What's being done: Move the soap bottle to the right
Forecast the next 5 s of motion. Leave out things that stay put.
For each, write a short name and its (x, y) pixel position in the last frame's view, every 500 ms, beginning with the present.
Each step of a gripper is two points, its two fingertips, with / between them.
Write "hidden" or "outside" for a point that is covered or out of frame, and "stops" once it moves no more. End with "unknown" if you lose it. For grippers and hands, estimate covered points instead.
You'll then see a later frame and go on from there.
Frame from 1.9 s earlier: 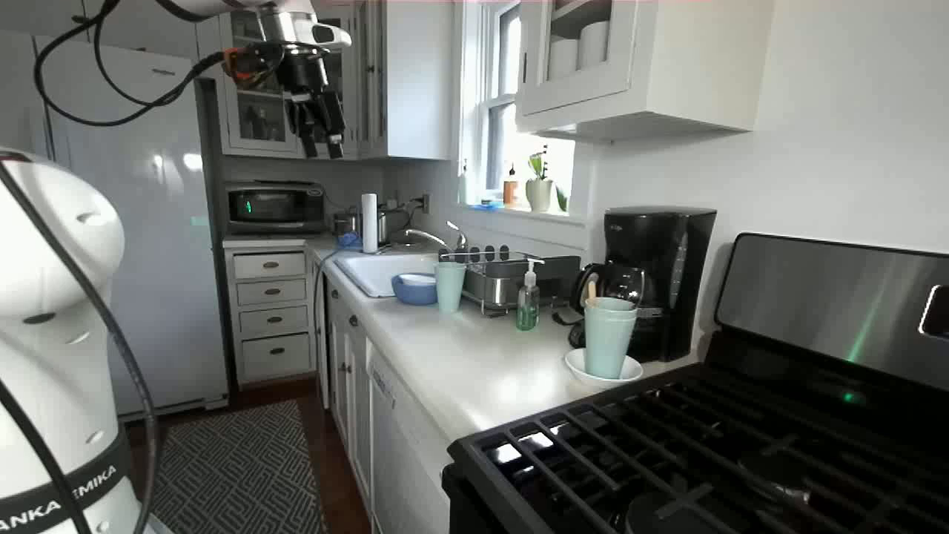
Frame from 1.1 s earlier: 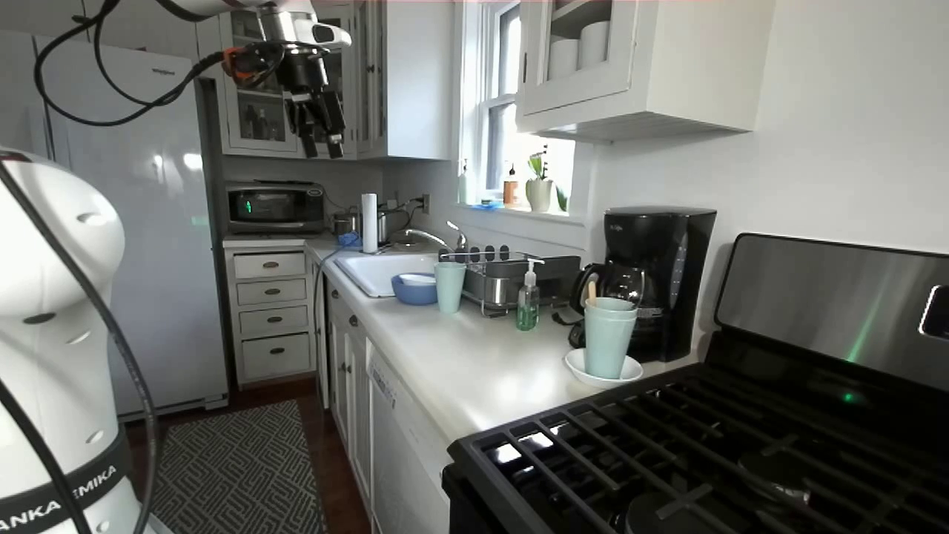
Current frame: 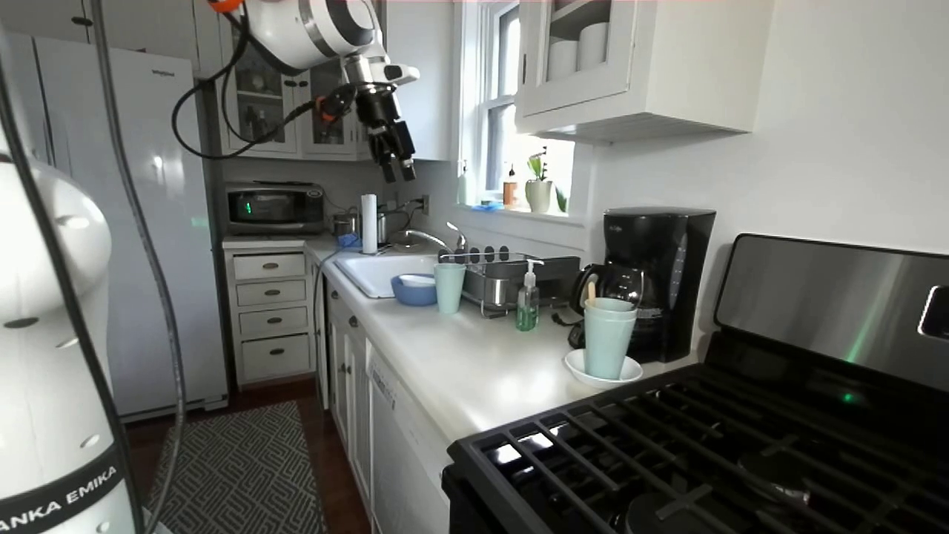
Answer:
gripper: (411, 178)/(394, 181) (456, 192)/(448, 190) (464, 211)/(463, 206) (463, 212)/(462, 206) (473, 225)/(477, 217) (494, 245)/(502, 232) (510, 256)/(519, 241) (516, 265)/(525, 250) (523, 273)/(532, 257) (522, 282)/(532, 267) (522, 285)/(532, 273)

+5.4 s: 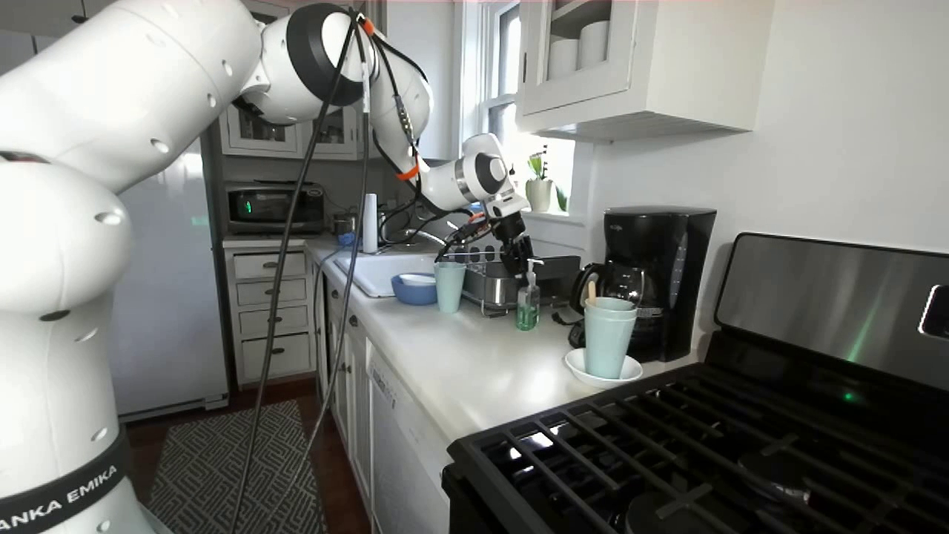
clear pump bottle of green soap: (528, 301) (522, 300) (515, 292) (508, 282) (508, 288) (527, 306) (541, 321) (541, 327) (552, 339) (555, 353) (559, 358)
gripper: (525, 285)/(531, 277) (524, 284)/(528, 280) (510, 270)/(515, 267) (505, 261)/(512, 258) (503, 261)/(510, 257) (516, 272)/(522, 269) (542, 292)/(545, 288) (540, 298)/(542, 295) (554, 309)/(551, 305) (560, 324)/(552, 320) (562, 331)/(552, 326)

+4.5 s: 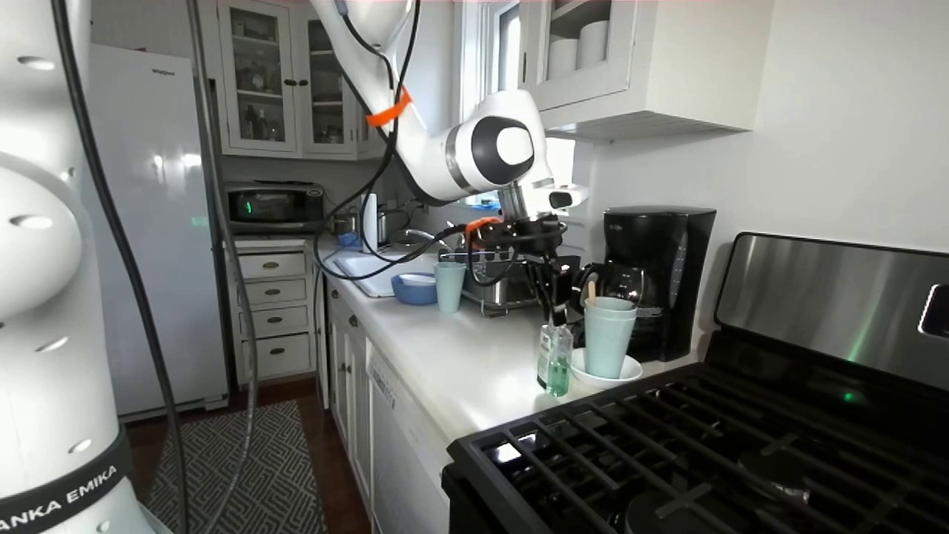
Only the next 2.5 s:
gripper: (561, 323)/(552, 319) (562, 331)/(552, 325) (573, 334)/(563, 329) (577, 338)/(555, 325) (536, 323)/(512, 309) (485, 275)/(485, 266)

